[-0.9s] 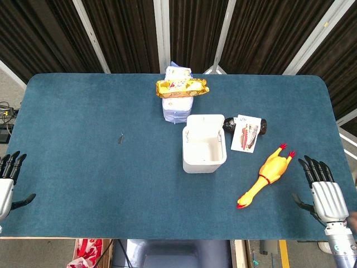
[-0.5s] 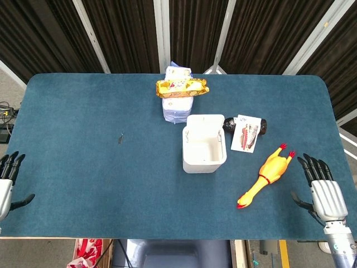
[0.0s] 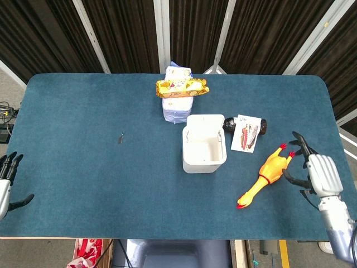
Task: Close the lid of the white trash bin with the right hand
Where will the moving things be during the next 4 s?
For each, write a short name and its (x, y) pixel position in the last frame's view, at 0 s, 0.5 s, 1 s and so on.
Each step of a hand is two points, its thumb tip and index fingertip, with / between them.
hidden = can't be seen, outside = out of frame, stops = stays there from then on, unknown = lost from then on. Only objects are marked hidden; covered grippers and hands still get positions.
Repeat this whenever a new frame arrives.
white trash bin lid: (205, 127) (205, 127) (205, 127) (205, 130) (205, 138) (204, 143) stops
right robot hand: (283, 170)/(293, 132) (261, 148)/(261, 108) (238, 141)/(231, 106) (222, 141)/(211, 121) (219, 155)/(207, 143) (219, 167)/(206, 156) (222, 161)/(210, 147) (248, 163)/(242, 138) (282, 180)/(284, 141)

